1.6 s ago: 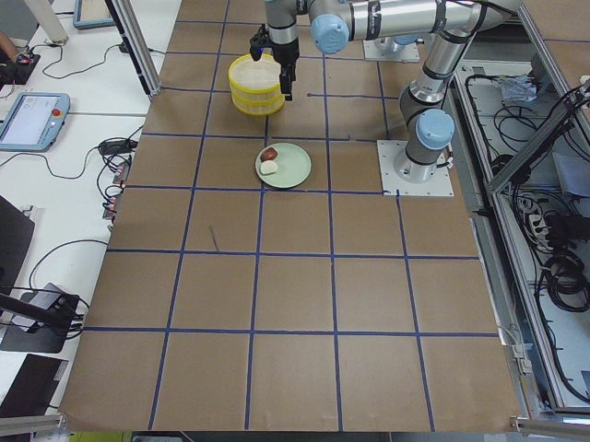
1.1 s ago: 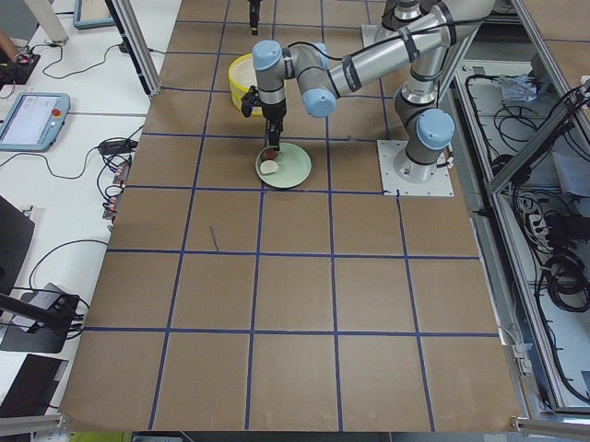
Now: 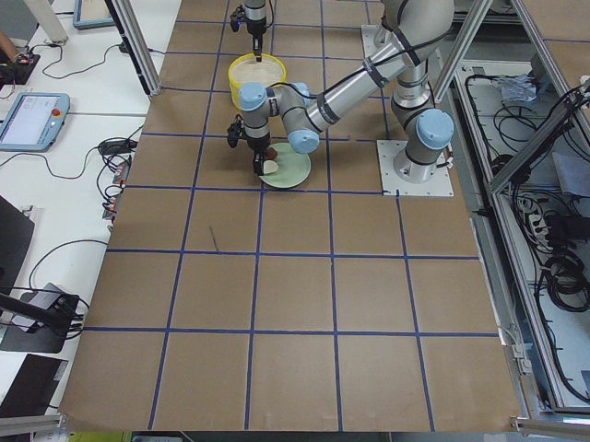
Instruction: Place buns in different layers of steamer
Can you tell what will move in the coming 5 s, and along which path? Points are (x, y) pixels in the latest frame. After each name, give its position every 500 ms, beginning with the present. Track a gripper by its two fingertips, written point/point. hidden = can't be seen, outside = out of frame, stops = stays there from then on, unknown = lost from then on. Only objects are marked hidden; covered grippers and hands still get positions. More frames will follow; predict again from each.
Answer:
white bun: (268, 168) (267, 170) (267, 172) (264, 144) (261, 106) (259, 77) (259, 85) (259, 91) hidden hidden hidden
yellow steamer layer: (257, 77) (258, 48) (259, 18) hidden hidden hidden hidden (264, 7) (250, 37) (247, 62) (251, 73)
robot's left gripper: (262, 175)/(265, 157) (265, 177)/(267, 161) (266, 174)/(267, 170) (262, 164)/(262, 164) (259, 120)/(259, 120) (256, 73)/(256, 72) (255, 72)/(254, 66) (250, 94)/(251, 75) (267, 138)/(270, 119) (274, 167)/(276, 147) (273, 165)/(272, 146)
robot's right gripper: (260, 64)/(261, 60) (261, 50)/(261, 49) (261, 9)/(261, 8) outside outside outside outside outside (258, 21)/(259, 20) (257, 54)/(257, 53) (260, 60)/(261, 59)

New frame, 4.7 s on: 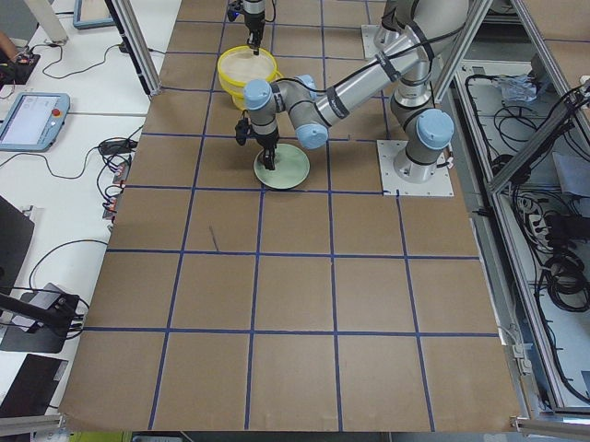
brown bun: (266, 157) (266, 157) (264, 152) (260, 141) (257, 130) (256, 91) (259, 81) (261, 76) (262, 78) stops
yellow steamer layer: (247, 70) (252, 74) (255, 76) stops
robot's left gripper: (273, 169)/(275, 150) (273, 162)/(271, 143) (271, 161)/(270, 145) (268, 156)/(268, 153) (261, 132)/(261, 131) (260, 87)/(259, 85) (254, 58)/(253, 56) (252, 63)/(248, 48) (255, 72)/(252, 51) (274, 87)/(275, 67) (299, 83)/(299, 64)
robot's right gripper: (258, 58)/(258, 57) (261, 60)/(262, 59) (265, 61)/(265, 60) (266, 62)/(267, 60) (265, 63)/(268, 56) (262, 25)/(267, 12) outside outside outside stops

